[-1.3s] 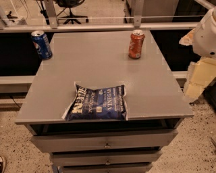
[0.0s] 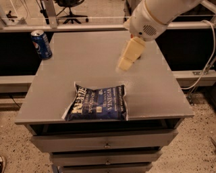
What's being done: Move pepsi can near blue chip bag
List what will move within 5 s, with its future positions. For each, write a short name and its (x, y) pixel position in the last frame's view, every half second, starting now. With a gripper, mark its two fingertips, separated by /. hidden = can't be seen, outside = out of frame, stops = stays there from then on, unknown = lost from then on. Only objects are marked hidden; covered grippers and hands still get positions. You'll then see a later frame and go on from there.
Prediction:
blue pepsi can: (42, 45) (42, 45) (42, 45) (42, 45) (42, 45) (42, 45) (42, 45) (42, 45) (43, 46) (47, 42) (54, 42)
robot gripper with yellow fingers: (119, 71)/(124, 25) (100, 63)/(109, 21) (89, 57)/(103, 18) (67, 49)/(85, 15) (51, 47)/(69, 17) (39, 48)/(56, 20) (34, 50)/(50, 23) (34, 48)/(44, 31) (35, 47)/(41, 36) (39, 43)/(45, 32) (47, 44)/(53, 32)

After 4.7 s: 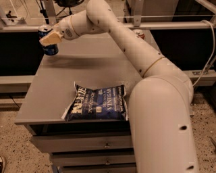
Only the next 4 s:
blue pepsi can: (48, 40) (57, 43) (70, 52) (85, 67) (92, 72) (95, 73) (99, 74) stops
robot gripper with yellow fingers: (40, 42)/(47, 31) (50, 45)/(56, 33) (63, 55)/(69, 42) (78, 69)/(83, 55) (85, 75)/(90, 61) (89, 77)/(94, 62) (92, 79)/(98, 64) (99, 88)/(112, 57) (115, 91)/(130, 57)

